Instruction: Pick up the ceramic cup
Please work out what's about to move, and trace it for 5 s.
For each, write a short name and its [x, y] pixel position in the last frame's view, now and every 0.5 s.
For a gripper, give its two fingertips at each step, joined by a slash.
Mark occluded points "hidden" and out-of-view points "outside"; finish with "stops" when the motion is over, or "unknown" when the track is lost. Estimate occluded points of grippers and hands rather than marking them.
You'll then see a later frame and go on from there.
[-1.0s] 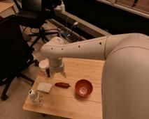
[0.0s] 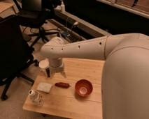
white ceramic cup: [44, 66] [44, 66] [44, 66] [44, 66] [44, 66] [44, 66] [44, 66] [45, 66] [42, 64] [46, 57] [50, 51]
robot's right gripper: [52, 78]/[67, 76] [52, 78]/[67, 76] [52, 78]/[67, 76] [51, 68]/[65, 66] [45, 61]/[58, 58] [42, 60]/[54, 56] [44, 62]/[55, 58] [47, 64]/[54, 62] [46, 64]/[47, 63] [52, 56]/[53, 56] [56, 50]/[57, 50]

